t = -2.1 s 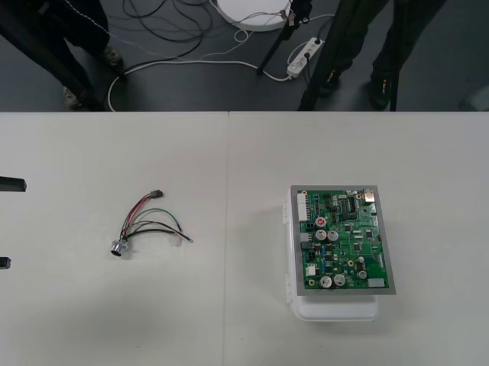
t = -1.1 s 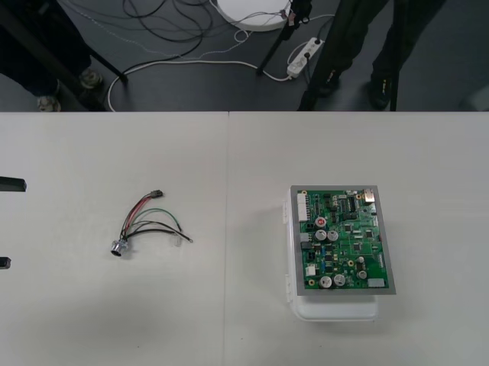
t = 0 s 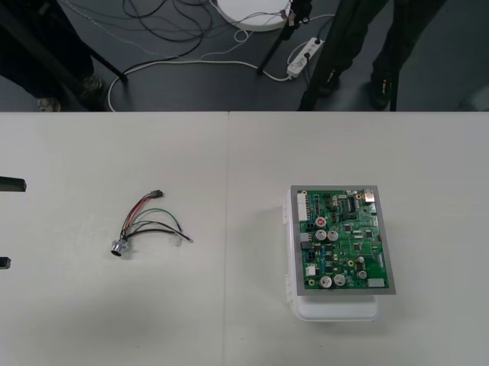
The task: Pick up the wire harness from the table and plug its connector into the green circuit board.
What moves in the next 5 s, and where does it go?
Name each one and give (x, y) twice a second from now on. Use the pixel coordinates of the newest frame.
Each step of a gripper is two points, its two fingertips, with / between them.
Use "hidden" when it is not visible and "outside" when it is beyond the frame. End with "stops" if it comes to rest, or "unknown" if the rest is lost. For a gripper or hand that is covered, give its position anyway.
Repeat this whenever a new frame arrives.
robot's left gripper: (4, 259)/(20, 191) (4, 259)/(20, 191) (6, 269)/(23, 202) (7, 275)/(24, 209) (12, 318)/(38, 250) (37, 327)/(48, 266) (54, 317)/(48, 265) (89, 313)/(68, 271) (109, 283)/(75, 257) (119, 264)/(83, 240) (123, 264)/(87, 243)
robot's right gripper: outside outside outside (482, 275)/(465, 208) (478, 283)/(467, 215) (462, 291)/(452, 223) (458, 296)/(447, 227) (459, 286)/(451, 217) (456, 290)/(448, 224) (451, 291)/(444, 224) (451, 312)/(438, 244)

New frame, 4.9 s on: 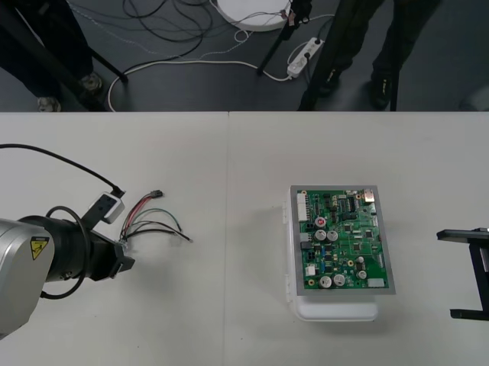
robot's left gripper: (123, 264)/(87, 242) (124, 262)/(89, 243) (126, 257)/(92, 240) (129, 254)/(96, 237) (131, 259)/(98, 243) (132, 261)/(100, 245) (133, 260)/(100, 243) (133, 257)/(101, 240) (132, 258)/(100, 242) (126, 255)/(106, 245) (122, 253)/(110, 247)
robot's right gripper: (453, 308)/(441, 240) (447, 308)/(436, 240) (444, 305)/(433, 238) (435, 300)/(424, 236) (428, 288)/(422, 226) stops

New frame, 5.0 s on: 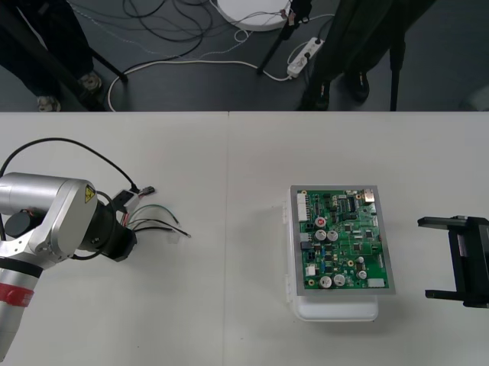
wire harness: (147, 221) (151, 219) (179, 210) (194, 189) (210, 166) (233, 141) (263, 97) (287, 74) (306, 88) (310, 109) (309, 113)
robot's left gripper: (122, 253)/(110, 247) (124, 252)/(112, 247) (157, 247)/(147, 242) (169, 232)/(160, 227) (170, 211)/(162, 203) (202, 190)/(195, 180) (227, 147)/(219, 135) (243, 123)/(236, 108) (270, 133)/(264, 115) (271, 135)/(266, 115) (272, 140)/(267, 121)
robot's right gripper: (428, 290)/(421, 227) (428, 288)/(421, 225) (428, 288)/(421, 225) (428, 288)/(421, 225) (428, 288)/(421, 226) (428, 290)/(421, 227) (428, 290)/(421, 227) (429, 285)/(423, 222) (429, 284)/(422, 222) (431, 276)/(418, 213) (444, 249)/(425, 185)

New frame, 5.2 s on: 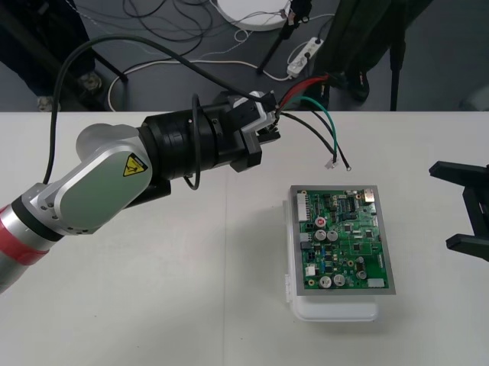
wire harness: (308, 115) (312, 112) (315, 112) (315, 112) (317, 112) (320, 112) (323, 111) stops
robot's left gripper: (273, 139)/(267, 121) (276, 137)/(270, 120) (281, 137)/(274, 120) (280, 137)/(273, 120) (282, 137)/(275, 120) (285, 136)/(278, 119) (287, 136)/(280, 119) (288, 136)/(281, 119) (289, 136)/(282, 118) (289, 135)/(282, 117) (297, 149)/(276, 102)
robot's right gripper: (450, 236)/(434, 173) (417, 210)/(415, 155) (377, 160)/(397, 119) (367, 132)/(401, 102) (346, 113)/(385, 89) (338, 99)/(380, 79) (321, 91)/(364, 70) (317, 92)/(360, 71) (334, 82)/(344, 77) stops

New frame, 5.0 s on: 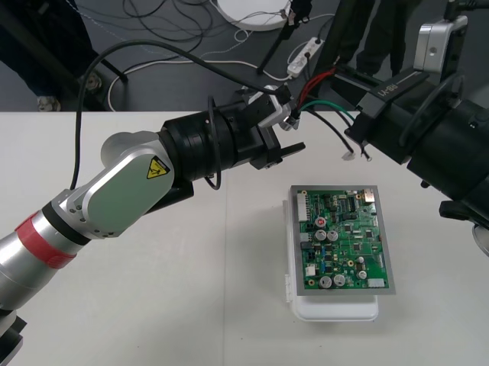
wire harness: (325, 111) (326, 112) (343, 111) (378, 127) (405, 169) (395, 181) (372, 185) (339, 188) (316, 187) (292, 193) (268, 199)
robot's left gripper: (297, 149)/(276, 102) (299, 150)/(277, 102) (292, 153)/(269, 107) (278, 158)/(256, 110) (261, 182)/(245, 132) (223, 198)/(216, 147) (198, 218)/(201, 153) (206, 228)/(214, 156) (215, 229)/(222, 156) (217, 229)/(222, 156) (219, 228)/(224, 154)
robot's right gripper: (336, 80)/(340, 77) (335, 88)/(339, 85) (359, 76)/(362, 72) (422, 94)/(425, 88) (452, 154)/(452, 146) (466, 178)/(464, 168) (421, 171)/(419, 162) (384, 176)/(383, 167) (356, 181)/(356, 171) (315, 184)/(316, 175) (281, 198)/(283, 189)

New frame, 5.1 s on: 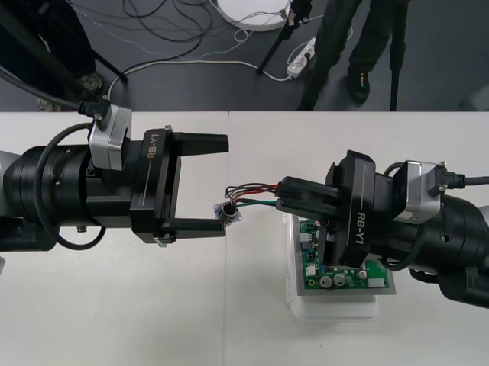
wire harness: (264, 200) (253, 199) (242, 198) (234, 196) (235, 195) (234, 197) (234, 199) (233, 199) (233, 200) (218, 210) (209, 217)
robot's left gripper: (220, 227)/(225, 153) (223, 223)/(228, 148) (226, 225)/(233, 148) (229, 227)/(237, 149) (231, 213)/(236, 159) (234, 186)/(234, 183) (234, 186)/(234, 183) (234, 186)/(234, 183) (232, 186)/(232, 183) (208, 194)/(209, 192) (183, 216)/(183, 214)
robot's right gripper: (277, 197)/(279, 188) (259, 190)/(261, 181) (250, 185)/(252, 176) (243, 186)/(245, 177) (243, 186)/(245, 177) (243, 186)/(245, 177) (242, 189)/(247, 168) (235, 216)/(256, 137) (239, 218)/(259, 139) (276, 229)/(285, 157) (314, 245)/(313, 178)

